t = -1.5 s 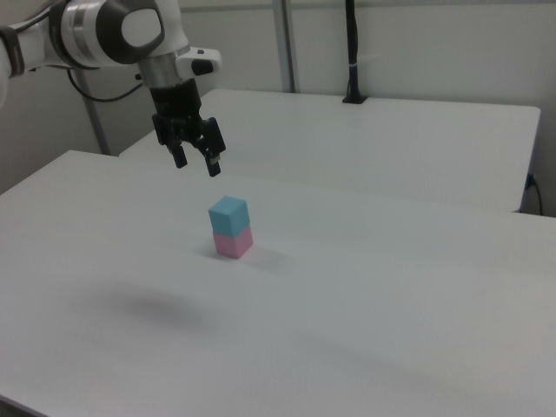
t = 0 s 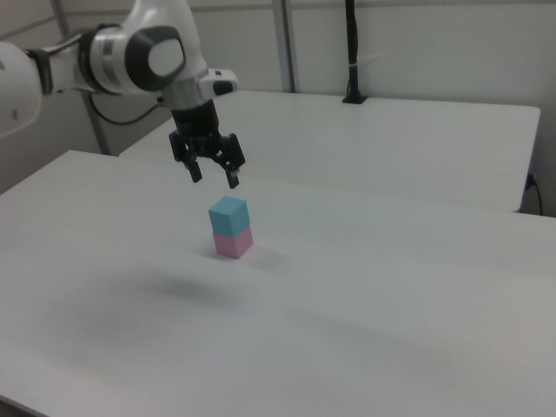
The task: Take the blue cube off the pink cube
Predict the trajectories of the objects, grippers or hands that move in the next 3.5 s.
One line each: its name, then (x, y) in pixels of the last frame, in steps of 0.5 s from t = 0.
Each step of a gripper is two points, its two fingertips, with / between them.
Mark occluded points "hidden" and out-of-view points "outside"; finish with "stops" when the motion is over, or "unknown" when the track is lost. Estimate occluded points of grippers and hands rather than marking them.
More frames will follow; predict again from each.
blue cube: (229, 216) (229, 216) (229, 216) (237, 211) (257, 220) (285, 241) (310, 260) (310, 260)
gripper: (234, 186)/(200, 181) (240, 206)/(207, 201) (242, 223)/(212, 217) (237, 218)/(218, 214) (289, 231)/(268, 228) (321, 252)/(295, 248) (326, 243)/(289, 238) (269, 182)/(233, 177)

